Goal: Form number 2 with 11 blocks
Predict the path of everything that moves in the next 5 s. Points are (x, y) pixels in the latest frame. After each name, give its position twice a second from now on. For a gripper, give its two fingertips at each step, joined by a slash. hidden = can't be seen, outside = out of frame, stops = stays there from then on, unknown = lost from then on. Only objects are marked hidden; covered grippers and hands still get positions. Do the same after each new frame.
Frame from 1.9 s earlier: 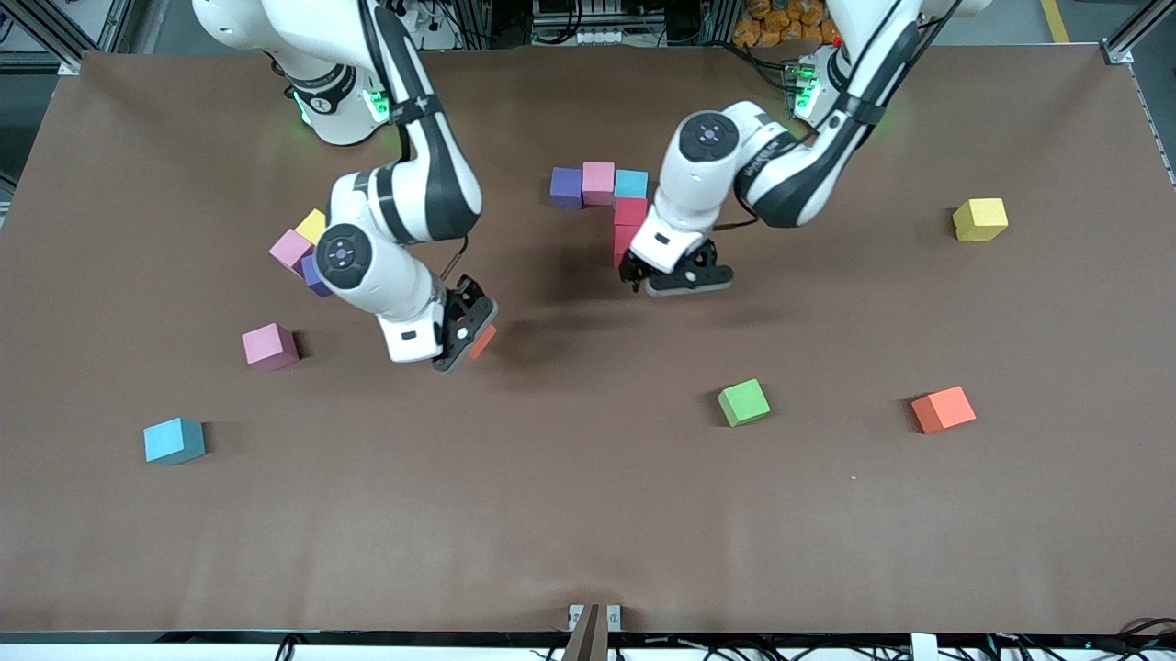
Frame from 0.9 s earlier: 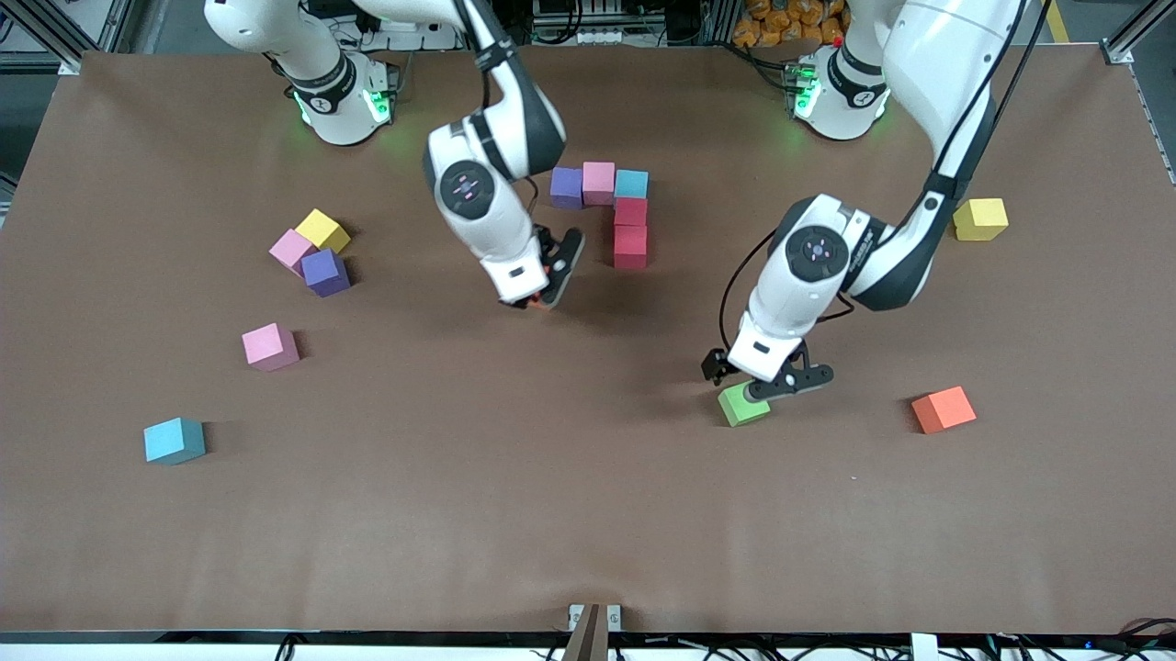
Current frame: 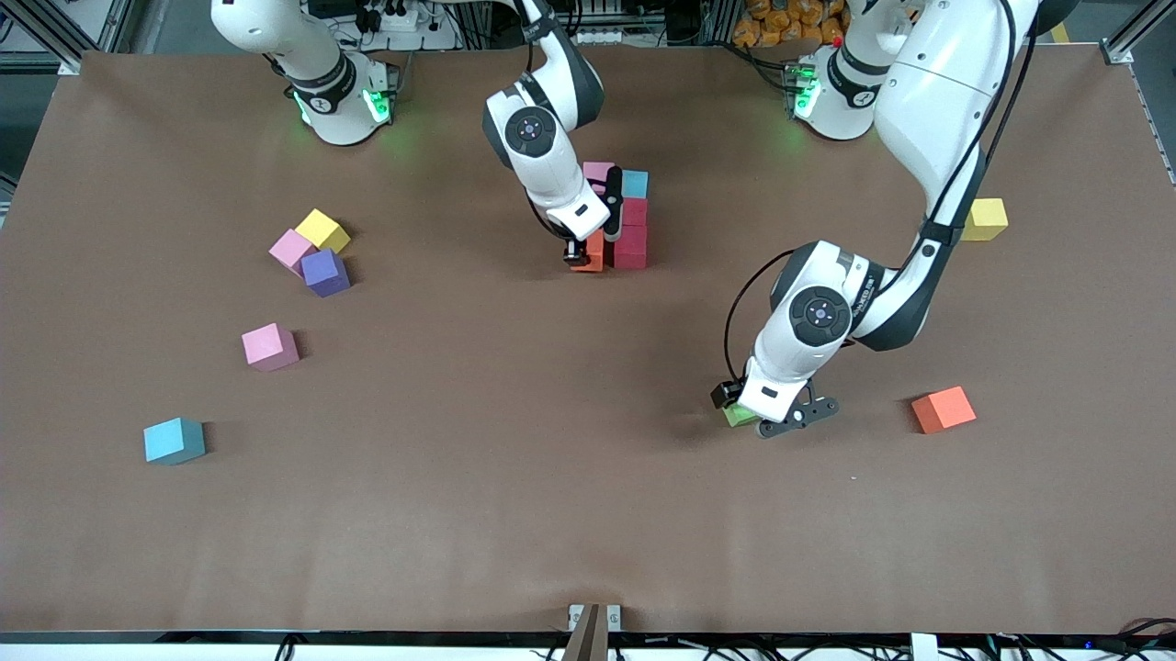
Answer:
green block: (744, 402) (744, 402) (744, 402) (744, 402) (744, 402) (743, 402) (741, 401) (725, 373) (656, 320) (593, 266) (550, 249)
robot's left gripper: (726, 404)/(772, 387) (724, 405)/(768, 387) (730, 409)/(773, 390) (726, 407)/(768, 390) (725, 406)/(765, 390) (728, 404)/(755, 393) (729, 404)/(756, 394) (716, 373)/(742, 359) (641, 320)/(660, 296) (582, 267)/(595, 240) (540, 256)/(547, 228)
robot's right gripper: (585, 260)/(587, 234) (592, 251)/(594, 226) (591, 256)/(593, 231) (594, 256)/(597, 231) (597, 255)/(599, 230) (594, 263)/(599, 222) (592, 260)/(596, 218) (551, 283)/(557, 235) (438, 359)/(462, 310) (310, 395)/(351, 356) (251, 382)/(298, 362)

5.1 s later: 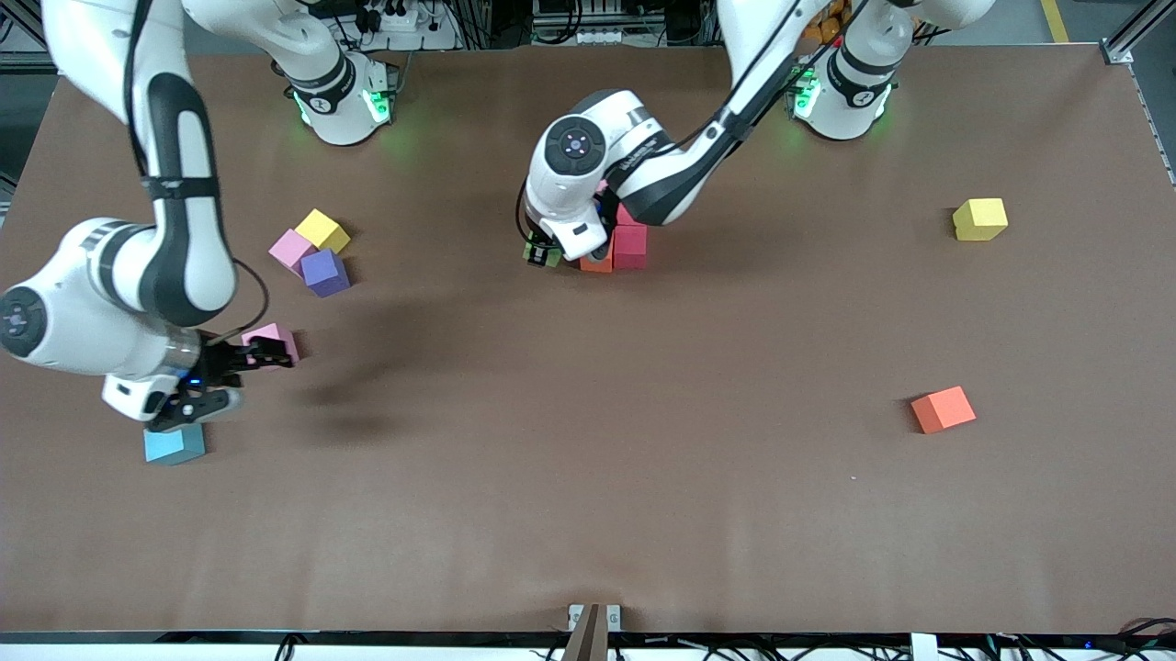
pink block: (270, 347) (271, 347) (272, 347) (274, 348) (273, 358) (290, 377) (331, 382) (383, 374) (419, 363) (467, 346) (517, 325)
robot's left gripper: (536, 254)/(542, 227) (538, 257)/(538, 230) (548, 259)/(546, 234) (552, 255)/(553, 230) (556, 257)/(557, 232) (557, 259)/(558, 234) (558, 264)/(559, 232) (555, 269)/(557, 227) (559, 253)/(565, 210) (585, 267)/(603, 222) (644, 292)/(677, 250)
robot's right gripper: (238, 380)/(286, 362) (230, 368)/(276, 356) (243, 354)/(287, 343) (253, 353)/(294, 342) (258, 364)/(287, 354) (267, 386)/(297, 374) (314, 391)/(345, 380) (370, 376)/(401, 371) (409, 363)/(440, 362) (451, 345)/(482, 346) (513, 318)/(544, 321)

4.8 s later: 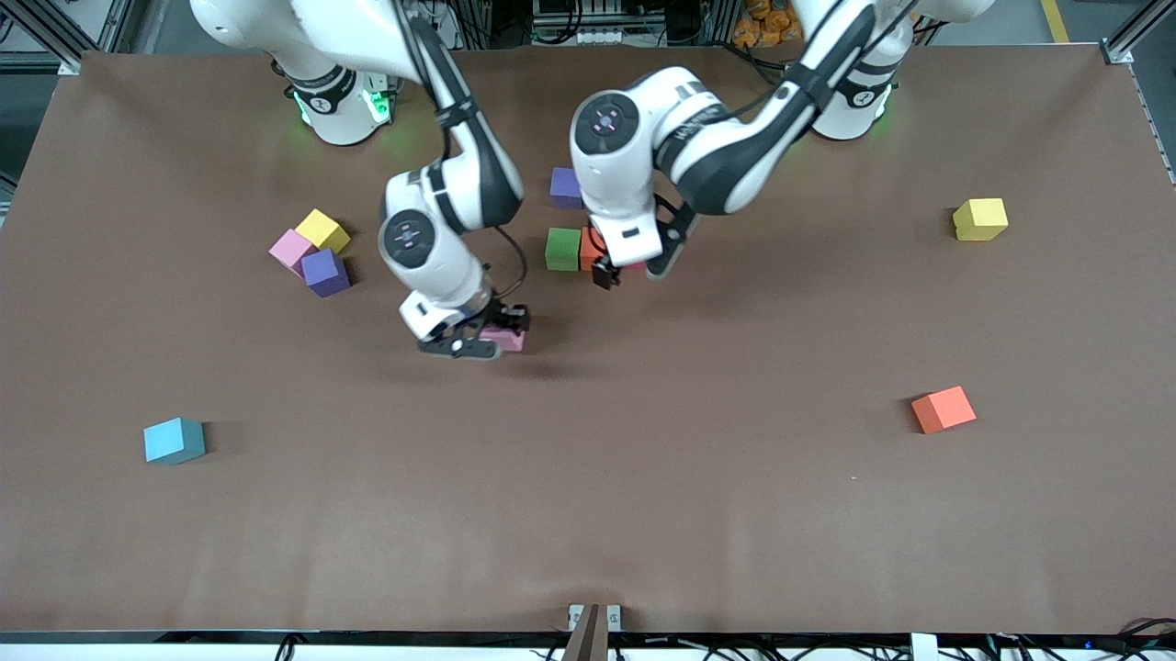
pink block: (503, 332) (534, 315) (553, 299) (557, 288) (558, 285) stops
robot's left gripper: (615, 280)/(640, 236) (685, 312)/(728, 276) (758, 341)/(813, 321) (842, 367)/(899, 355) (892, 384)/(948, 385) (911, 400)/(963, 399) (923, 404)/(976, 401) (927, 404)/(980, 401) (918, 414)/(970, 410) (920, 417)/(970, 412) (924, 417)/(959, 414)
robot's right gripper: (487, 329)/(518, 331) (530, 310)/(560, 313) (542, 295)/(572, 298) (542, 284)/(572, 287) (544, 280)/(574, 283) (541, 278)/(577, 282) (529, 283)/(574, 290) (467, 322)/(516, 327) (335, 367)/(385, 357) (290, 347)/(337, 330) (284, 311)/(329, 294)

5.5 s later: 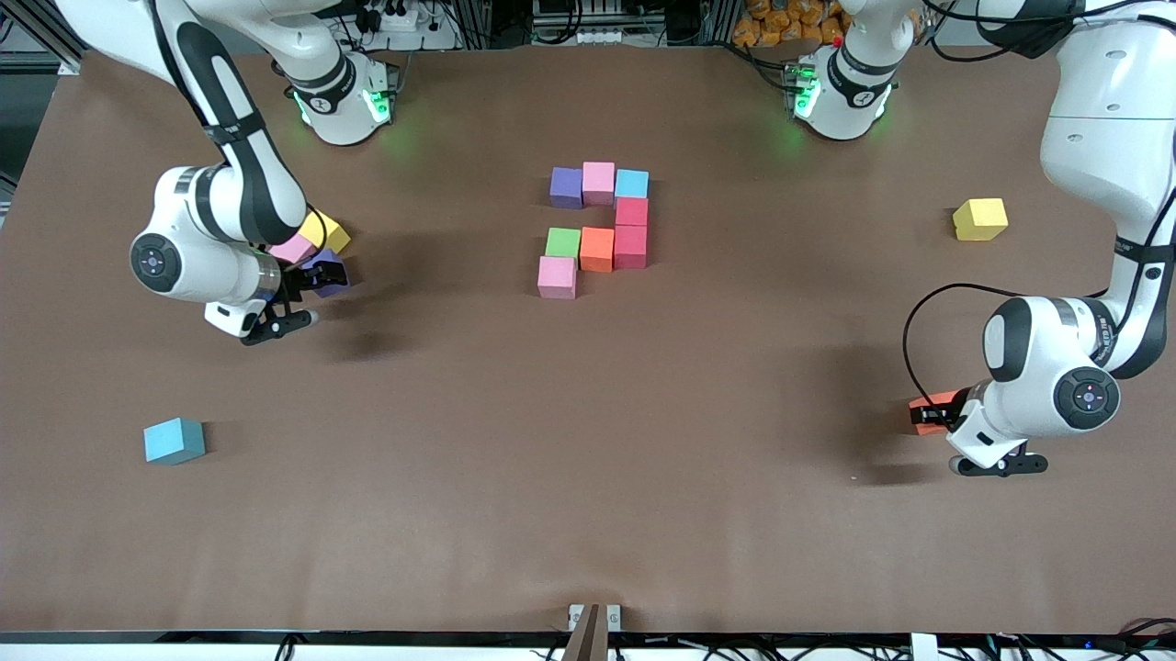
orange block: (937, 413) (937, 413) (936, 412) (935, 411) (935, 411) (939, 413) (891, 415) (831, 411) (803, 400) (797, 402) (780, 397)
purple block: (325, 272) (327, 273) (326, 274) (325, 274) (324, 275) (321, 286) (331, 315) (352, 341) (376, 354) (386, 355) (423, 351)
robot's left gripper: (920, 418)/(955, 415) (912, 417)/(963, 413) (914, 416)/(965, 412) (920, 416)/(972, 411) (921, 415)/(973, 410) (926, 411)/(961, 410) (901, 418)/(936, 424) (815, 402)/(848, 408) (791, 396)/(825, 397) (784, 401)/(818, 398) (769, 399)/(802, 392)
robot's right gripper: (300, 295)/(342, 280) (307, 292)/(347, 274) (307, 290)/(346, 271) (306, 288)/(344, 271) (316, 285)/(340, 274) (314, 292)/(338, 281) (311, 327)/(338, 315) (332, 353)/(359, 340) (369, 364)/(399, 356) (372, 363)/(402, 363) (397, 361)/(427, 364)

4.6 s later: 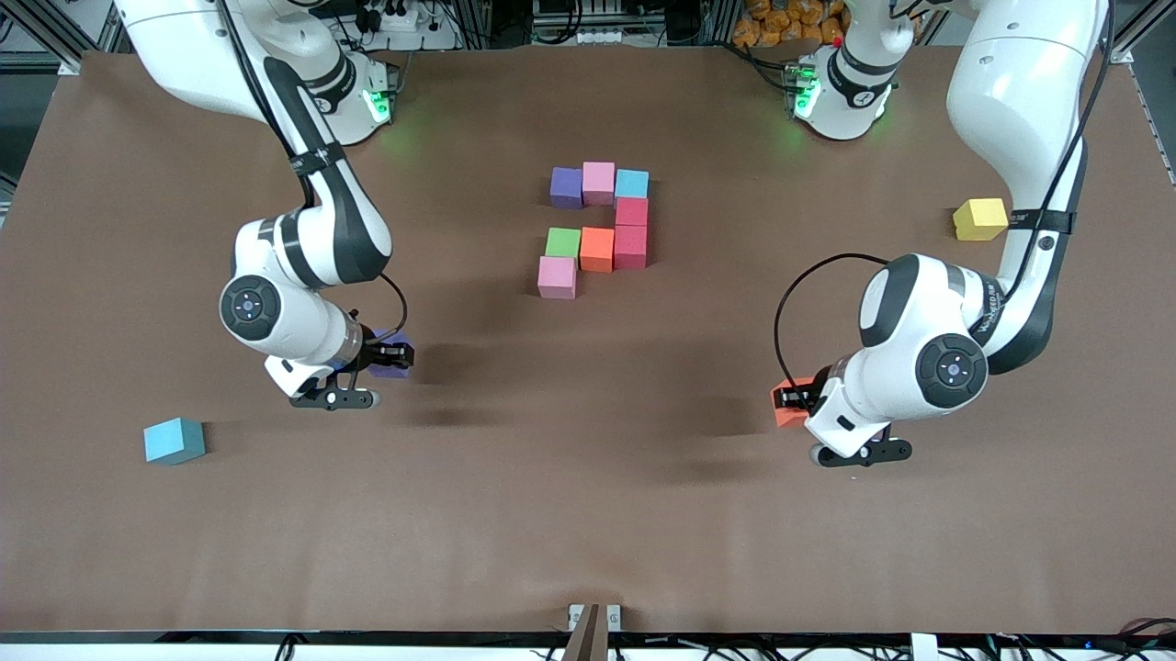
orange block: (796, 402) (777, 397) (766, 393) (769, 395) (775, 396) (779, 398) (783, 399) (789, 402) (781, 397) (733, 380) (665, 360)
purple block: (388, 354) (431, 350) (489, 339) (520, 330) (547, 320) (552, 310) stops
robot's left gripper: (784, 401)/(817, 398) (765, 398)/(798, 390) (752, 396)/(784, 386) (759, 399)/(791, 388) (763, 400)/(795, 390) (766, 402)/(798, 390) (771, 403)/(802, 392) (781, 407)/(811, 395) (778, 405)/(809, 391) (721, 383)/(749, 362) (659, 367)/(680, 341)
robot's right gripper: (373, 363)/(404, 363) (415, 357)/(445, 361) (479, 342)/(508, 347) (519, 336)/(548, 340) (536, 323)/(565, 326) (542, 313)/(570, 315) (542, 310)/(570, 311) (529, 308)/(574, 311) (502, 323)/(549, 333) (357, 379)/(406, 377) (232, 403)/(282, 385)

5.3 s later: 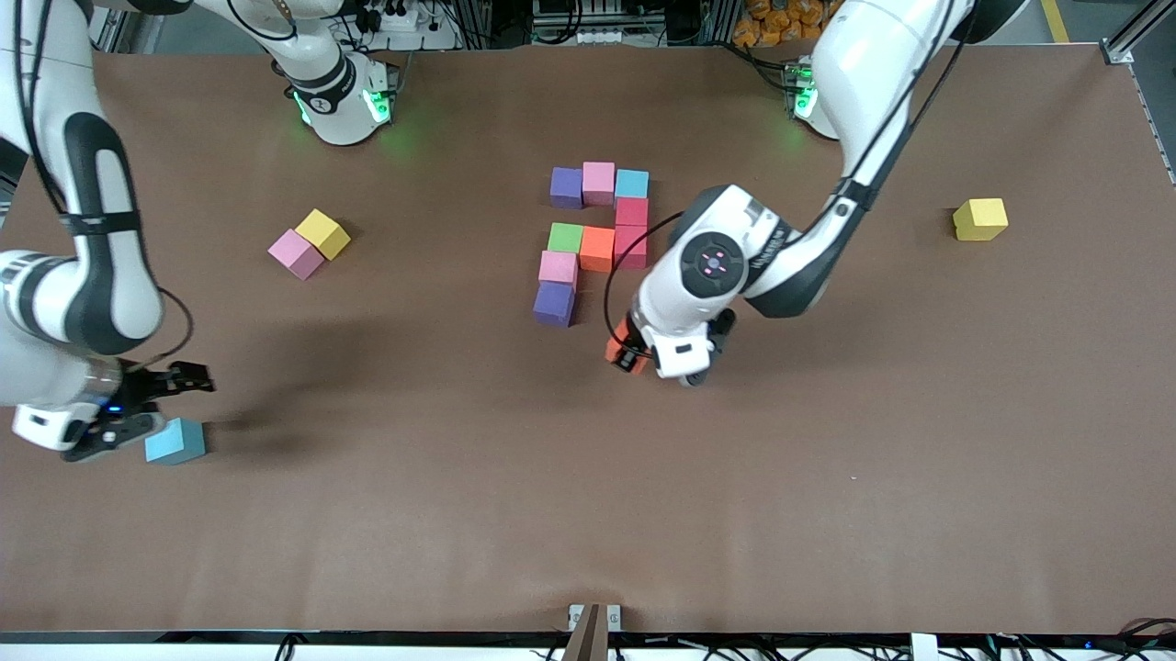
orange block: (628, 349) (603, 336) (598, 328) (597, 320) (595, 313) (592, 314) (590, 314) (588, 310) stops
light blue block: (175, 441) (175, 441) (172, 442) (170, 444) (167, 446) (188, 446) (200, 446) (267, 421) (338, 396) (368, 377) (384, 366)
robot's left gripper: (624, 358)/(640, 330) (596, 349)/(602, 319) (595, 335)/(595, 305) (594, 328)/(593, 298) (593, 325)/(593, 296) (589, 327)/(590, 299) (587, 326)/(588, 298) (584, 323)/(585, 295) (583, 321)/(584, 293) (588, 322)/(591, 278) (591, 316)/(599, 271)
robot's right gripper: (161, 408)/(212, 387) (128, 438)/(182, 415) (128, 449)/(182, 427) (125, 456)/(179, 435) (136, 453)/(180, 437) (165, 453)/(196, 441) (169, 452)/(200, 435) (246, 432)/(277, 412) (311, 406)/(341, 387) (345, 385)/(375, 366) (360, 373)/(389, 353)

